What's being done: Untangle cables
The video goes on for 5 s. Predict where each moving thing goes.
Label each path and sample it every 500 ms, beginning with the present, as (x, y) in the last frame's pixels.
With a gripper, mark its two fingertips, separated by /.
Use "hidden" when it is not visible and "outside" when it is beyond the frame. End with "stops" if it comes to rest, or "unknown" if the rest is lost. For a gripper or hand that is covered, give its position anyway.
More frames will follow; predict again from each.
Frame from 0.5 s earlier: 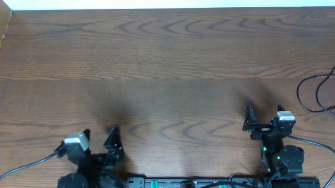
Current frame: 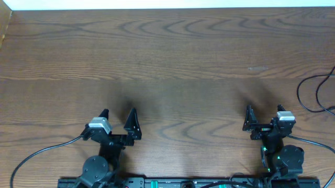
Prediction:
robot's left gripper: (108, 110)/(133, 109) (101, 108)/(126, 104) (96, 107)/(122, 103) (97, 106)/(125, 105) stops

